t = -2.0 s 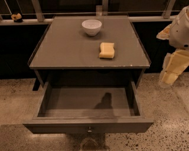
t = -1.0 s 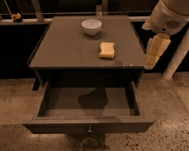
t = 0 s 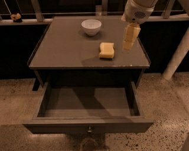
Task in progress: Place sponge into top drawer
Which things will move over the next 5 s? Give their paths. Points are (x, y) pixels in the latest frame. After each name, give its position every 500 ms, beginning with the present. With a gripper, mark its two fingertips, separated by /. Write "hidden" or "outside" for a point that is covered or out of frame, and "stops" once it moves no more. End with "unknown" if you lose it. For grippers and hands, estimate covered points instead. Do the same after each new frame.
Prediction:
robot gripper: (126, 52)/(122, 19) (117, 50)/(112, 21) (108, 49)/(103, 24) (106, 53)/(102, 29) (105, 54)/(101, 30) (105, 58)/(102, 35) (105, 62)/(104, 39) (105, 62)/(104, 40) (104, 61)/(104, 44) (104, 60)/(103, 47) (104, 60)/(103, 47)

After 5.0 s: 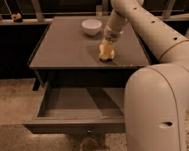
yellow sponge: (107, 52) (107, 52) (107, 52) (112, 51) (119, 56) (125, 62) (124, 68) (123, 82) (121, 88) (118, 92) (116, 95)
robot gripper: (104, 60)/(103, 47) (104, 60)/(103, 47) (105, 60)/(104, 47) (109, 60)/(108, 47) (115, 65)/(115, 51) (119, 72)/(121, 56) (119, 78)/(120, 62) (117, 92)/(119, 77) (115, 97)/(117, 83) (113, 100)/(115, 86) (111, 103)/(113, 90)

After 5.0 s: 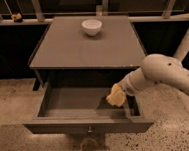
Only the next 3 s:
yellow sponge: (116, 95) (115, 98) (113, 101) (112, 102) (111, 105) stops
robot gripper: (111, 103)/(113, 90) (110, 106)/(111, 94) (108, 109)/(110, 98) (108, 110)/(109, 99) (106, 113)/(108, 101) stops

